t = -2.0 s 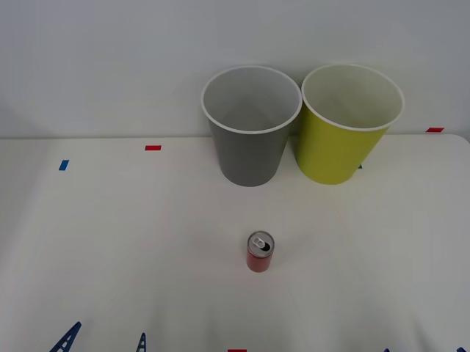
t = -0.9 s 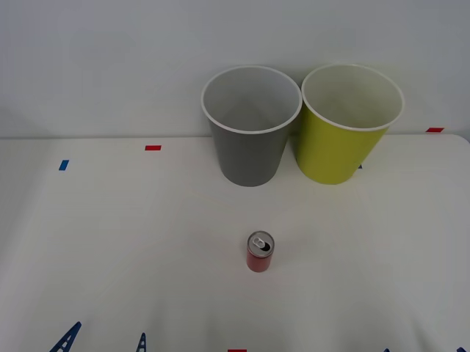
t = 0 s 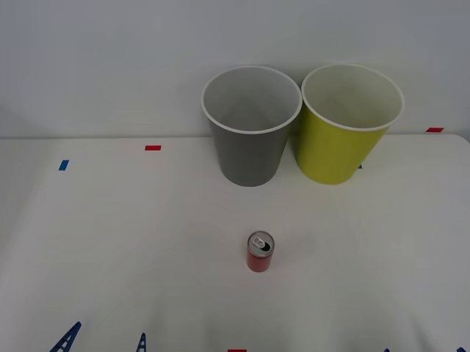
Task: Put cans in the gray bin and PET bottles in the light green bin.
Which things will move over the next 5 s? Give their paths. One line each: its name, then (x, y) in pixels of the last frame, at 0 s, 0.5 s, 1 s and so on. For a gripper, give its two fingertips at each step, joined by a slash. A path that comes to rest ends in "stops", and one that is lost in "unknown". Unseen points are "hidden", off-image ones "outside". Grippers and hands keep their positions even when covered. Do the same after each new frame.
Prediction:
robot's left gripper: (141, 337)/(81, 326) (142, 336)/(84, 322) (167, 324)/(116, 299) (199, 317)/(153, 286) (222, 300)/(180, 266) (242, 287)/(203, 253) (260, 277)/(222, 243) (274, 272)/(236, 238) (289, 260)/(252, 227) (286, 253)/(263, 232) (277, 245)/(270, 239)

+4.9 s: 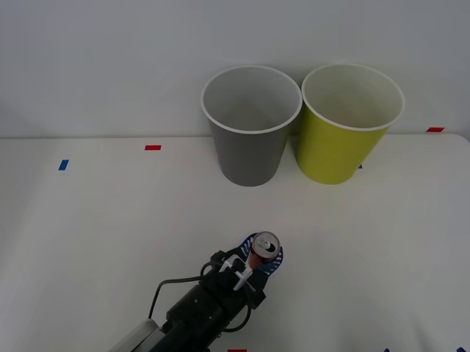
red soda can: (264, 251) (262, 234) (256, 207) (229, 188) (176, 156) (199, 103) (221, 50) (258, 39) (280, 35) (275, 38) (270, 41)
robot's left gripper: (278, 246)/(270, 239) (274, 228)/(267, 222) (264, 201)/(256, 196) (240, 184)/(232, 180) (192, 146)/(184, 143) (190, 84)/(183, 81) (237, 42)/(230, 39) (274, 29)/(268, 27) (292, 27)/(286, 25) (288, 33)/(282, 32) (283, 36)/(277, 34)

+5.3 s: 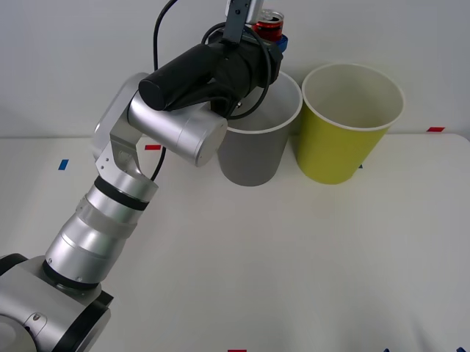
red soda can: (267, 43) (263, 54) hidden hidden hidden hidden hidden hidden hidden hidden hidden
robot's left gripper: (276, 36)/(270, 34) (282, 40)/(252, 30) (268, 57)/(216, 41) (229, 116)/(177, 98) (210, 159)/(158, 146) (198, 175)/(146, 166) (180, 217)/(130, 210) (172, 268)/(120, 256) (145, 310)/(86, 302) (133, 320)/(70, 314) (133, 321)/(70, 314)

